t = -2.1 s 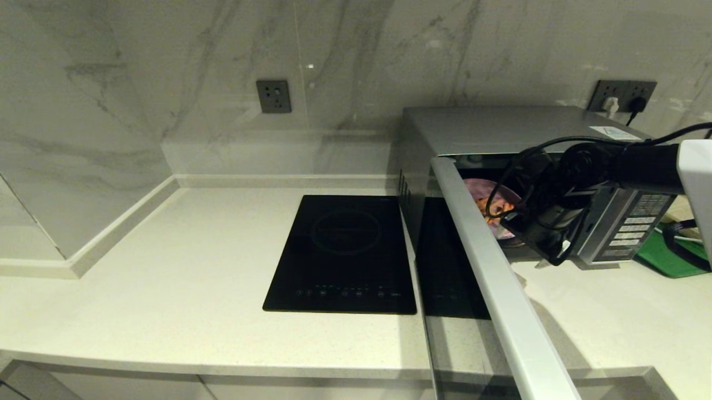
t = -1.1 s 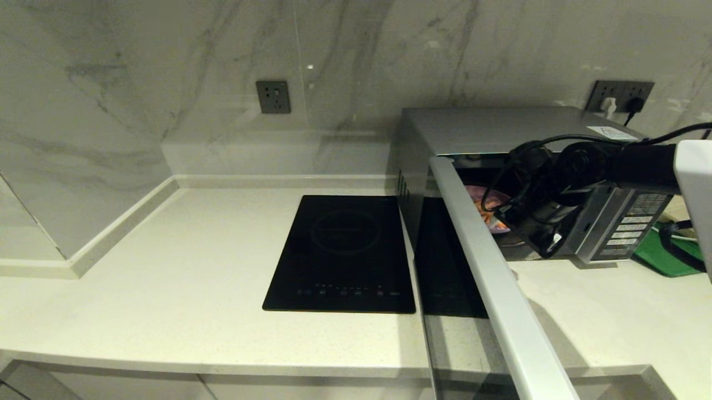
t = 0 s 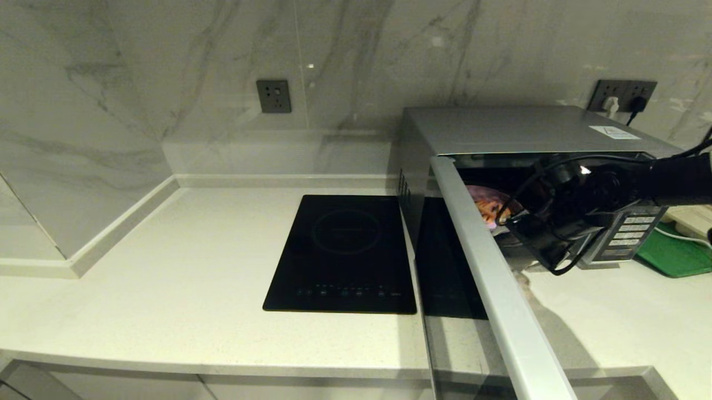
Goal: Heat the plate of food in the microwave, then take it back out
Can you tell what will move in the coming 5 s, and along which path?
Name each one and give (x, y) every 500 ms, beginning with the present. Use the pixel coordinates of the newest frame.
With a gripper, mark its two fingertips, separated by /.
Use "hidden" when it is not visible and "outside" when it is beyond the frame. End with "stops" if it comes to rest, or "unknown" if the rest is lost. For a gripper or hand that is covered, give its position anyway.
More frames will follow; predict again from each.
robot's right gripper: (500, 234)/(532, 268) (498, 215)/(526, 249) (498, 218)/(523, 252) (502, 223)/(528, 257) (503, 229)/(529, 262) (503, 231)/(530, 265) (503, 223)/(529, 257) (500, 225)/(526, 258) (500, 228)/(526, 261) (501, 232)/(527, 265) (504, 237)/(531, 270)

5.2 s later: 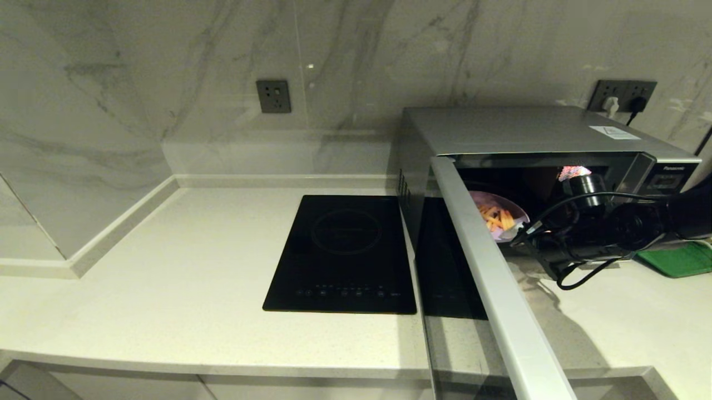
robot's right gripper: (506, 237)/(533, 271) (505, 237)/(534, 271) (507, 235)/(537, 268) (505, 225)/(535, 257) (499, 227)/(531, 257) (500, 230)/(532, 261) (502, 235)/(536, 265) (509, 240)/(529, 258) (519, 246)/(520, 246) (520, 238)/(521, 239) (524, 230)/(525, 231)

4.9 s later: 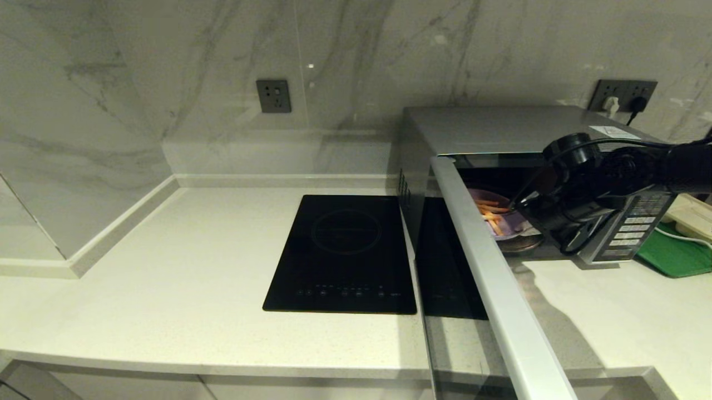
purple plate of fries: (489, 214) (511, 226) (555, 244) (659, 278) (711, 302) (711, 311) (711, 321) (711, 333) (711, 337) (710, 336) (704, 336)
robot's right gripper: (522, 229)/(523, 230) (545, 242)/(547, 244) (608, 264)/(609, 265) outside outside outside outside outside outside outside outside

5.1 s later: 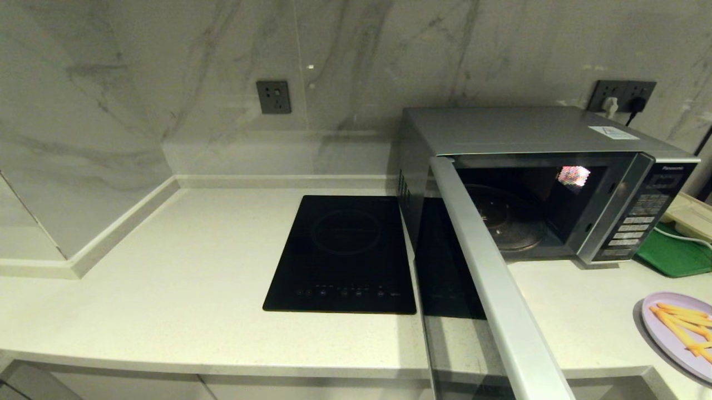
silver-framed glass microwave door: (469, 309) (469, 309) (469, 309) (469, 309) (469, 309) (469, 309) (469, 309) (469, 309) (469, 309) (497, 308) (540, 302)
robot's right gripper: outside outside outside outside outside (658, 228)/(660, 229) (529, 216)/(531, 217) (477, 246)/(479, 246) (457, 270)/(460, 270) (480, 270)/(482, 270) (553, 259)/(556, 259)

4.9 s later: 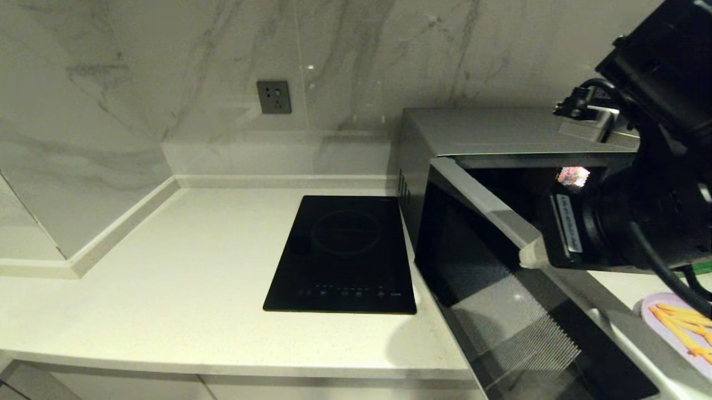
silver-framed glass microwave door: (531, 308) (560, 284) (564, 257) (549, 233) (539, 218) (537, 217) (535, 216) stops
robot's right gripper: (529, 259)/(531, 259) (629, 255)/(631, 256) (680, 250)/(682, 251) (671, 215)/(673, 216) (655, 200)/(656, 201) (660, 186)/(661, 186) (653, 188)/(654, 189) (641, 180)/(643, 181) (634, 177)/(635, 178) (653, 170)/(655, 171) outside

